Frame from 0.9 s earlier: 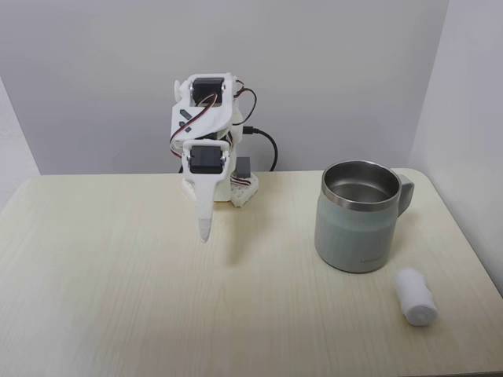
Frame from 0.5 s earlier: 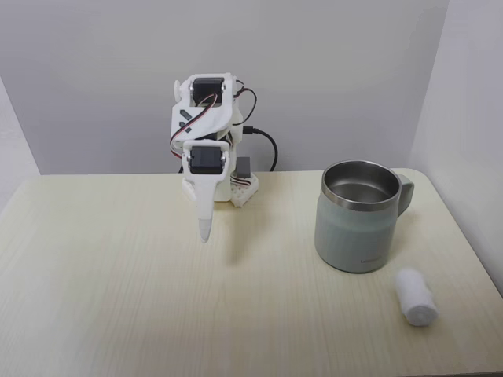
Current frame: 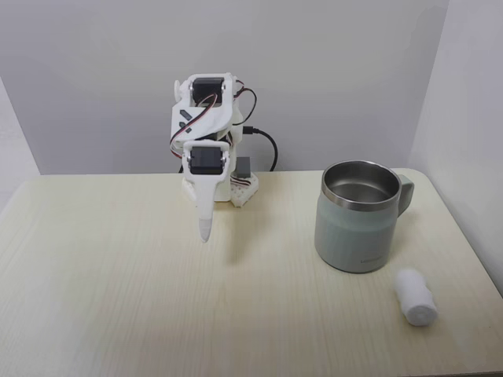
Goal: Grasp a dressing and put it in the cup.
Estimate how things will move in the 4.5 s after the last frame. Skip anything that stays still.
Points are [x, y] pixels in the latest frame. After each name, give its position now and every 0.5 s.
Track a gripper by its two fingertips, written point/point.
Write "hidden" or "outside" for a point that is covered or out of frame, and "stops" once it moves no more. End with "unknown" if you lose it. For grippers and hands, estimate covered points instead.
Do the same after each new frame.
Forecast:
white gauze roll: [416, 297] [416, 297] [416, 297] [416, 297] [415, 293] [413, 272] [406, 189] [371, 148] hidden hidden
white robot gripper: [205, 238]/[204, 242] [196, 192]/[196, 196] [303, 202]/[361, 208] [373, 261]/[449, 262] [385, 300]/[450, 304] [395, 277]/[435, 279] [393, 197]/[423, 194] [359, 158]/[387, 151] [340, 167]/[374, 158] [342, 174]/[387, 162]

